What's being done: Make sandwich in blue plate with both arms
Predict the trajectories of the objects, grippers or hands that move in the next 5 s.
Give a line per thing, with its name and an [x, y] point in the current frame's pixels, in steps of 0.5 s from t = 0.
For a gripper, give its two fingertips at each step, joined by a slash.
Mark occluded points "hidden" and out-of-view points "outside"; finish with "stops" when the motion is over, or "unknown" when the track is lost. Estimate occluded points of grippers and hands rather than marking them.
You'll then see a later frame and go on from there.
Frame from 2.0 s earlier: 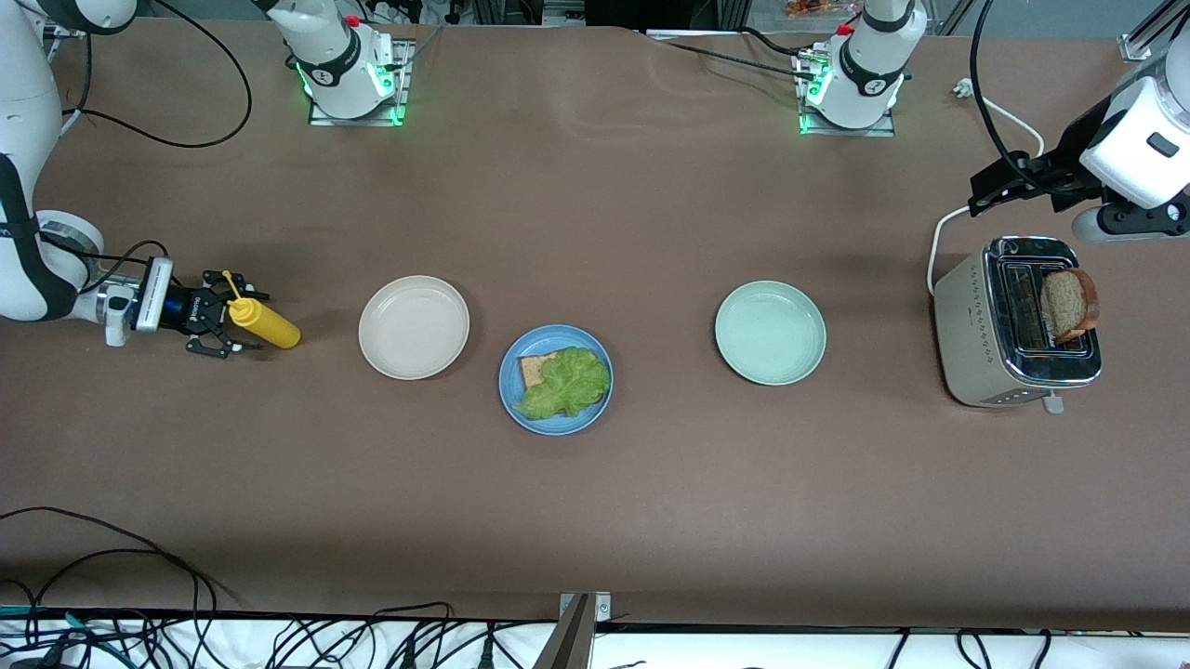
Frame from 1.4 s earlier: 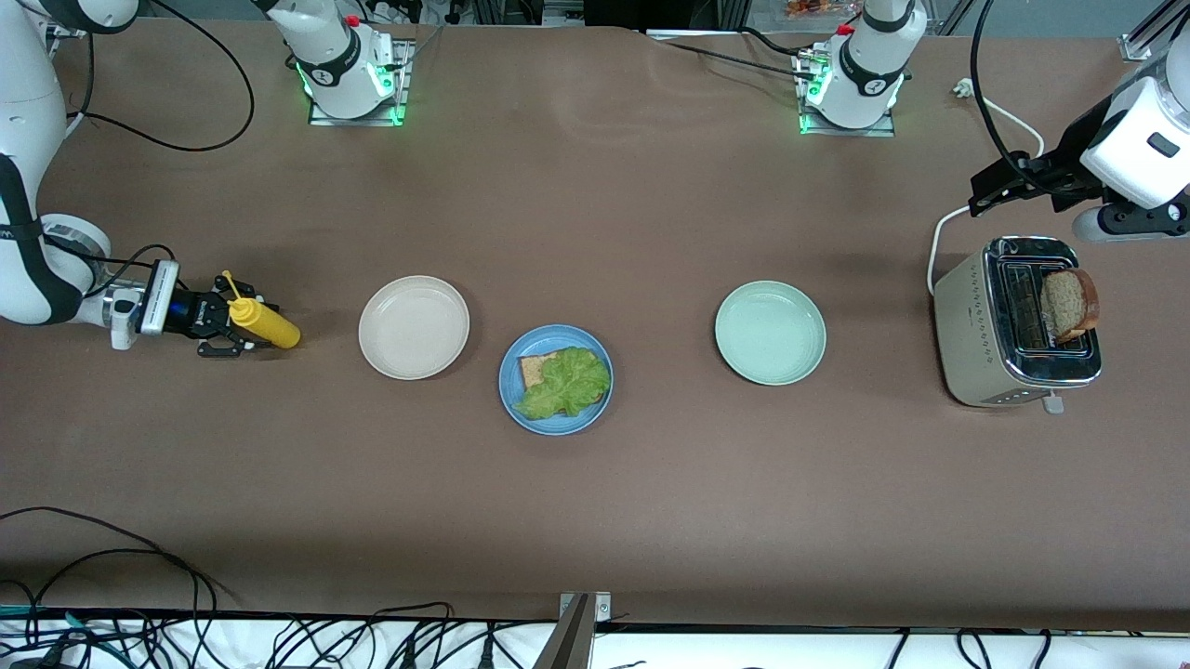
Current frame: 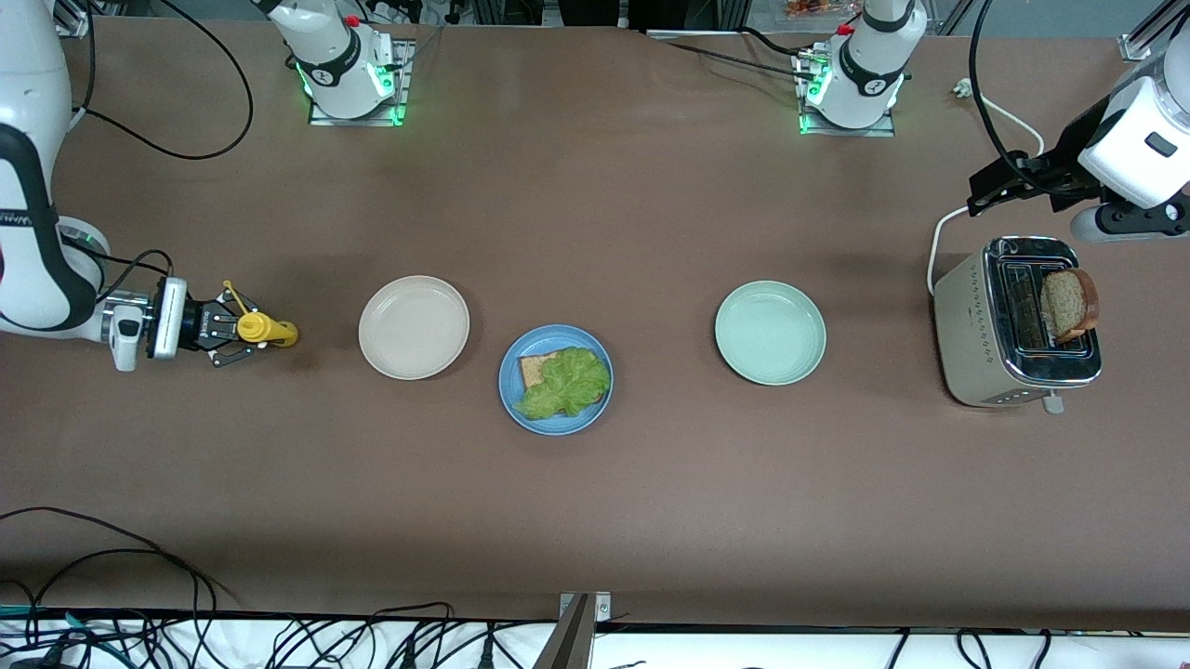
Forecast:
yellow mustard bottle: [266, 329] [270, 320] [282, 330] [333, 335] [370, 331] [410, 339] [439, 353] [440, 353] [441, 353] hidden hidden
robot's right gripper: [283, 340]/[285, 328] [279, 325]/[280, 314] [269, 329]/[272, 317] [300, 334]/[305, 322] [357, 341]/[361, 329] [398, 356]/[399, 344] [432, 370]/[430, 359] [433, 369]/[432, 358] [421, 367]/[422, 356] [397, 369]/[401, 359] [378, 374]/[383, 364]

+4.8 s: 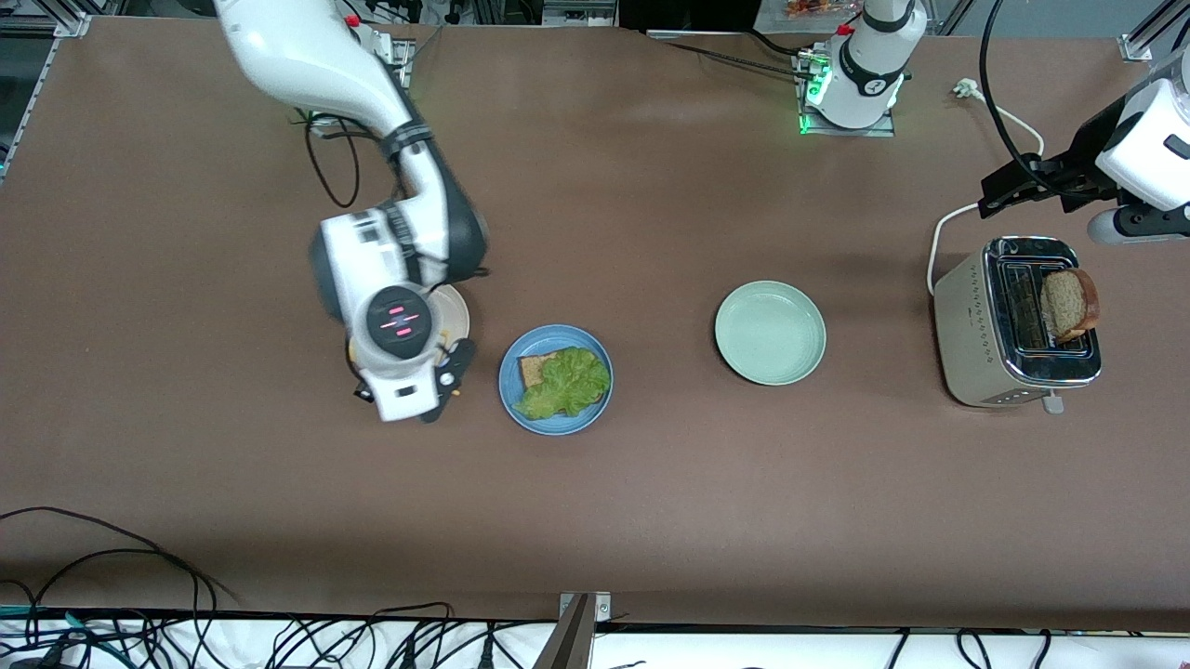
yellow mustard bottle: hidden hidden [292, 357] [269, 336] [247, 312] stops
robot's left gripper: [984, 209]/[1060, 204] [985, 210]/[1062, 204] [986, 210]/[1063, 204] [1014, 210]/[1089, 201] [1036, 248]/[1116, 233] [1052, 278]/[1128, 269] [1079, 293]/[1151, 295] [1049, 283]/[1111, 286] [1057, 287]/[1117, 293] [1059, 289]/[1104, 294] [1067, 290]/[1086, 292]
robot's right gripper: [381, 370]/[387, 361] [364, 377]/[369, 367] [310, 364]/[311, 352] [284, 343]/[282, 332] [265, 318]/[264, 309] [263, 315]/[262, 306] [272, 319]/[272, 311] [263, 324]/[263, 311] [253, 331]/[254, 305] [188, 328]/[191, 280] [111, 312]/[120, 258]

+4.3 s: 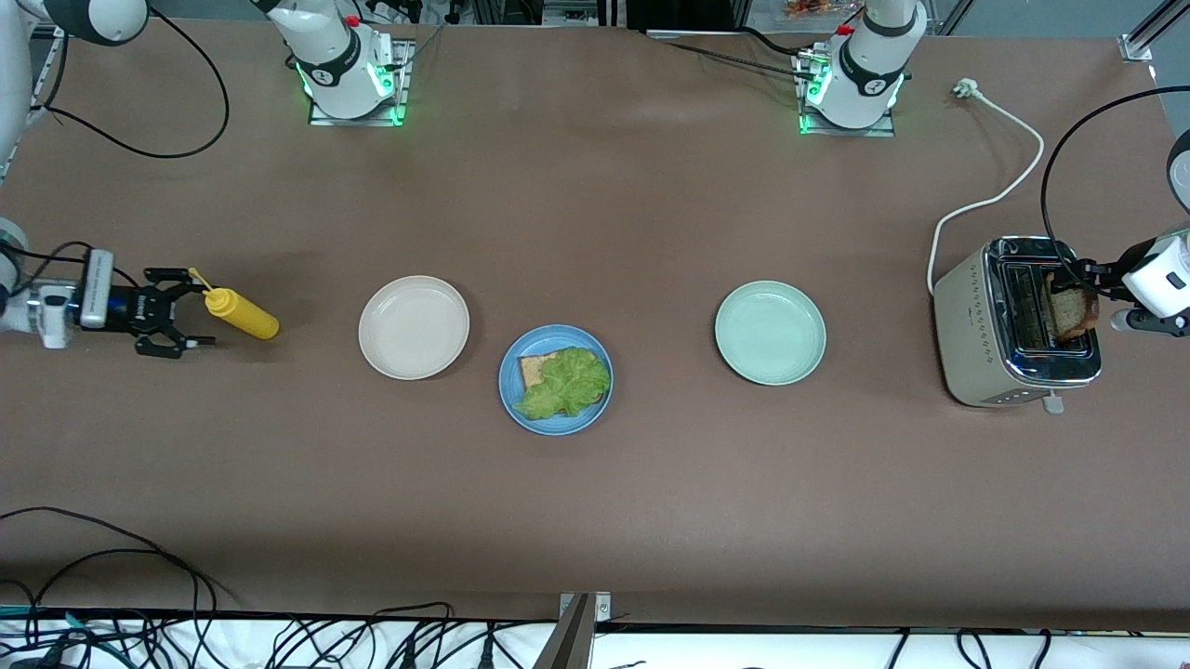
toasted bread slice: [1065, 307] [1068, 307] [1070, 308] [1073, 309] [1087, 312] [1101, 315] [1005, 320] [883, 319] [782, 316] [687, 313] [608, 317]
robot's left gripper: [1056, 288]/[1112, 294] [1065, 290]/[1088, 292] [1070, 291]/[1086, 293] [1084, 290]/[1091, 291] [1092, 282]/[1099, 283] [1123, 281]/[1131, 282] [1038, 288]/[1045, 290] [885, 295]/[890, 295] [806, 286]/[811, 286] [699, 290]/[703, 290] [612, 291]/[616, 289]
robot's right gripper: [217, 338]/[220, 292] [135, 314]/[141, 263] [75, 310]/[92, 255] [55, 304]/[100, 257] [84, 268]/[152, 246] [101, 234]/[172, 240] [81, 222]/[151, 228] stops

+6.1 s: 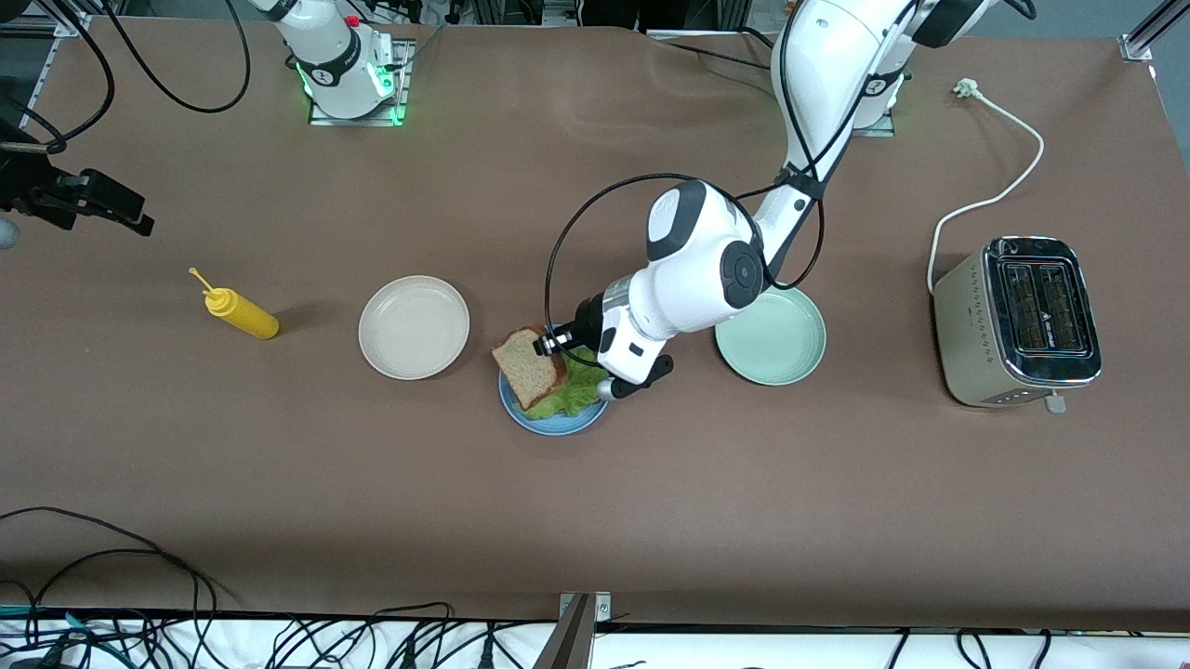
toasted bread slice: [528, 366] [536, 378] [540, 382] [543, 387] [558, 392] stops
robot's left gripper: [535, 346]/[540, 344] [543, 357]/[547, 356] [547, 361]/[552, 359] [552, 368]/[564, 365] [574, 391]/[614, 378] [640, 399]/[681, 389] [726, 378]/[766, 365] [824, 340]/[877, 335] [901, 297]/[966, 294] [943, 278]/[1017, 278] [978, 263]/[1055, 262]

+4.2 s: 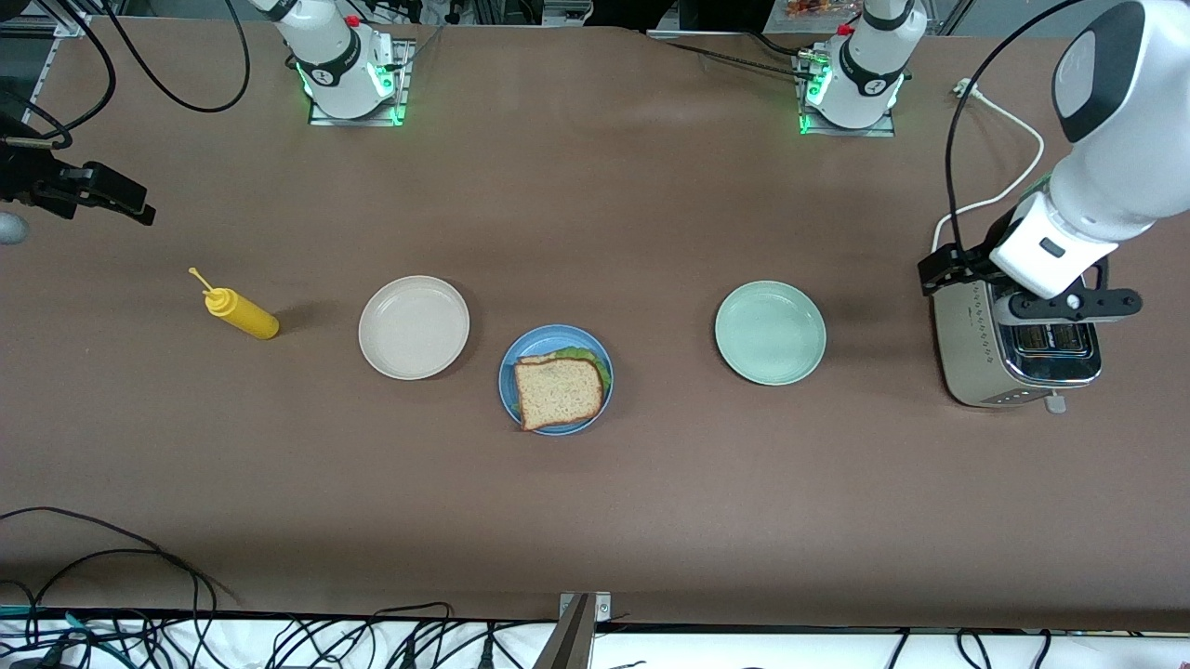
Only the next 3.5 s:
robot's left gripper: [926, 288]/[996, 286] [955, 270]/[1030, 270] [981, 259]/[1057, 256] [977, 253]/[1052, 251] [968, 250]/[1043, 250] [959, 249]/[1034, 249] [976, 250]/[1051, 246] [1021, 253]/[1098, 245]
robot's right gripper: [75, 212]/[148, 218] [77, 212]/[150, 217] [78, 211]/[151, 217] [76, 211]/[149, 217] [60, 206]/[135, 213] [44, 200]/[120, 208] stops

